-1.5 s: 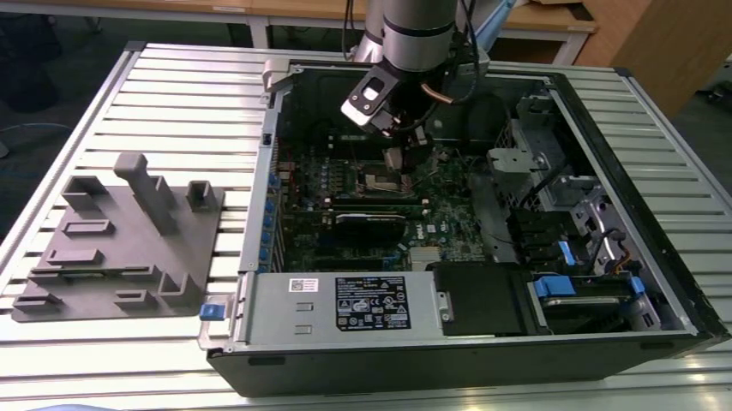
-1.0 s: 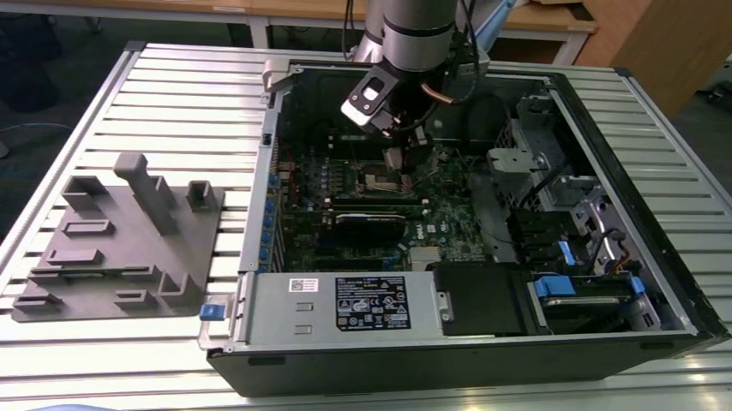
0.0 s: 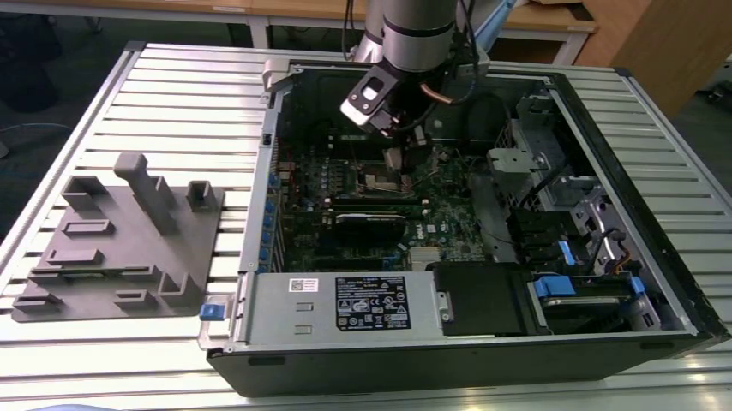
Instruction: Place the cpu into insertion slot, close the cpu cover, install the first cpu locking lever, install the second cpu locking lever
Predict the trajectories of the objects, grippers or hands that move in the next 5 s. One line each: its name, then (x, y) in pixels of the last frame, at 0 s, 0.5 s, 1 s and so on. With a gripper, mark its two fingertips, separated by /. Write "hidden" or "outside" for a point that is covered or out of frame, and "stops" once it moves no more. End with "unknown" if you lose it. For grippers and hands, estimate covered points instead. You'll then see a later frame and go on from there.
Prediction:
gripper: (408, 172)/(401, 151) (407, 173)/(401, 151) (407, 173)/(401, 151) (405, 173)/(399, 152) (405, 173)/(399, 152) (404, 173)/(398, 152) (402, 174)/(396, 153) (400, 175)/(396, 154) (398, 177)/(394, 155) (396, 179)/(393, 158) (393, 180)/(390, 159)

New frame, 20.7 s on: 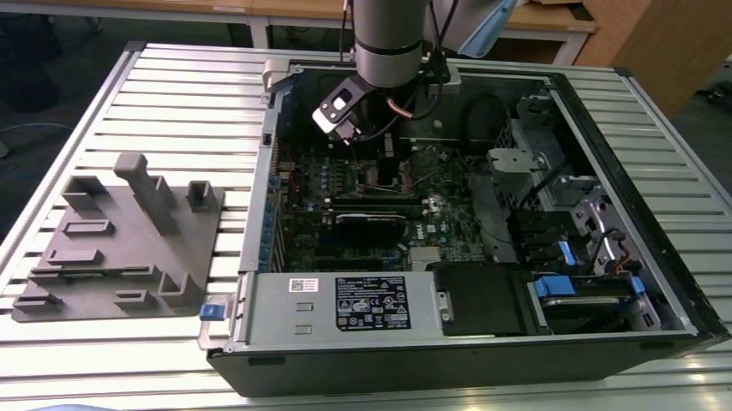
gripper: (385, 184)/(383, 159) (385, 180)/(384, 165) (384, 175)/(384, 171) (384, 173)/(384, 173) (384, 173)/(384, 172) (379, 173)/(379, 173) (380, 173)/(380, 173) stops

